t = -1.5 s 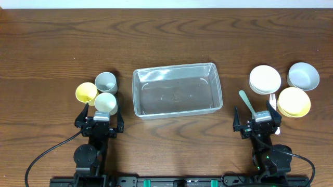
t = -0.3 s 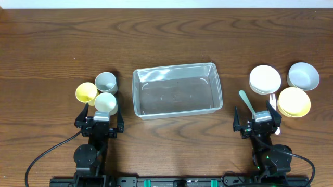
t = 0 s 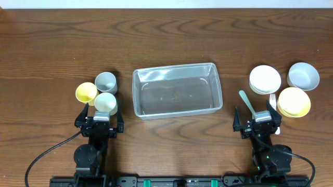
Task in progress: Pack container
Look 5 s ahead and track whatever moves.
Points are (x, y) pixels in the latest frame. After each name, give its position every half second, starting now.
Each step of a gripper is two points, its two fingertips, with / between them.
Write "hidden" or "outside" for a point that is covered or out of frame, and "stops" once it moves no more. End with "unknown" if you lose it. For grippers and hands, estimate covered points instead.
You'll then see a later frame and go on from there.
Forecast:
robot's left gripper: (89, 104)/(118, 106) (89, 104)/(118, 106) (91, 111)/(118, 111) (90, 99)/(119, 98) (119, 96)/(120, 96) (121, 98)/(121, 98) (121, 98)/(121, 98) (109, 98)/(121, 97) (108, 100)/(119, 100) (111, 105)/(119, 105) (114, 110)/(114, 110)
robot's right gripper: (236, 106)/(265, 101) (236, 107)/(265, 101) (234, 106)/(262, 102) (230, 86)/(257, 81) (214, 81)/(214, 81) (212, 100)/(212, 100) (214, 107)/(214, 107) (209, 70)/(227, 66) (264, 74)/(288, 80) (270, 79)/(293, 87) (270, 80)/(293, 87)

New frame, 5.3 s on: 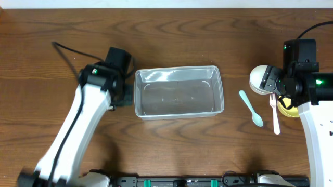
pale green cup: (107, 101) hidden hidden (154, 83) (154, 83) (154, 83) (154, 83) (154, 83) hidden hidden hidden
grey cup: hidden (106, 83) (106, 83) (106, 83) (106, 83) hidden hidden hidden hidden hidden (149, 103)
robot's left gripper: (119, 98)/(120, 98) (150, 74)/(150, 74) (157, 84)/(158, 85) (151, 87)/(163, 89) (111, 56)/(131, 57) (105, 77)/(122, 77) (119, 88)/(120, 88) (114, 79)/(114, 79) (149, 89)/(149, 89) (155, 102)/(155, 102) (151, 104)/(158, 107)

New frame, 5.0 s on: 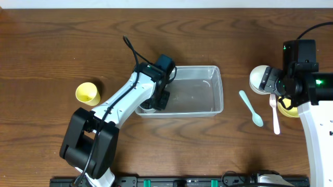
yellow cup: (87, 94) (87, 94) (87, 94) (87, 94) (88, 95) (89, 96) hidden hidden hidden hidden (150, 79)
robot's left gripper: (151, 104)/(158, 107) (128, 71)/(145, 76) (76, 72)/(95, 69) (89, 90)/(104, 87) (99, 95)/(99, 95) (111, 72)/(112, 72) (155, 67)/(156, 67) (162, 78)/(162, 78) (151, 84)/(152, 84) (147, 79)/(156, 84) (145, 78)/(158, 85)

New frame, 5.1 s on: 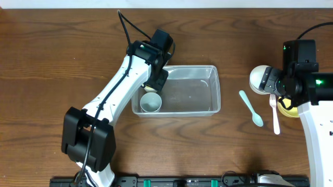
white bowl: (265, 80) (265, 80) (265, 80) (265, 81) (265, 81) hidden hidden (197, 89) stops
robot's left gripper: (145, 78)/(158, 85) (96, 65)/(115, 64) (87, 75)/(106, 71) (89, 78)/(107, 74) stops
robot's right gripper: (269, 80)/(294, 89) (258, 75)/(290, 80) (238, 76)/(264, 77) (242, 82)/(254, 83) (249, 82)/(249, 82) (231, 52)/(231, 52) (192, 82)/(192, 82) (189, 94)/(192, 90) (196, 83)/(207, 75) (283, 64)/(309, 74) (273, 95)/(291, 105)

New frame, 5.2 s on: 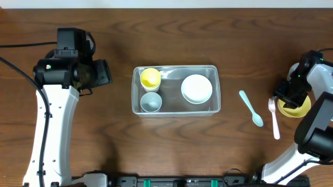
yellow bowl: (294, 102) (291, 104) (266, 80) (228, 58) (197, 88) stops
grey bowl: (303, 77) (303, 77) hidden (303, 77) (303, 77) (303, 77) (303, 78) (303, 79) (302, 80) (282, 70) (248, 48)
robot's right gripper: (273, 99)/(283, 105) (278, 101)/(278, 101) (265, 64)/(266, 64) (198, 80)/(198, 80) (191, 90)/(198, 83) (201, 79)/(210, 73) (251, 53)/(271, 56) (288, 67)/(306, 76) (284, 77)/(292, 81) (286, 80)/(286, 80) (245, 44)/(246, 44)

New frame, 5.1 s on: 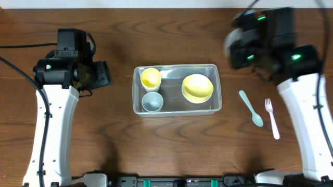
grey bowl: (241, 44) (219, 66) (197, 88) stops
mint green spoon: (251, 109) (251, 109) (251, 109) (251, 109) (251, 109) (251, 109) (251, 109) (251, 109) (249, 111) (250, 110) (244, 81)
robot's right gripper: (228, 51)/(229, 51) (195, 76)/(196, 75) (193, 81)/(199, 77) (245, 59)/(265, 62) (258, 88)/(285, 93) (243, 107)/(267, 107) (237, 113)/(258, 109) (242, 117)/(256, 113) (248, 115)/(252, 114) (249, 113)/(251, 112) (236, 69)/(238, 69)

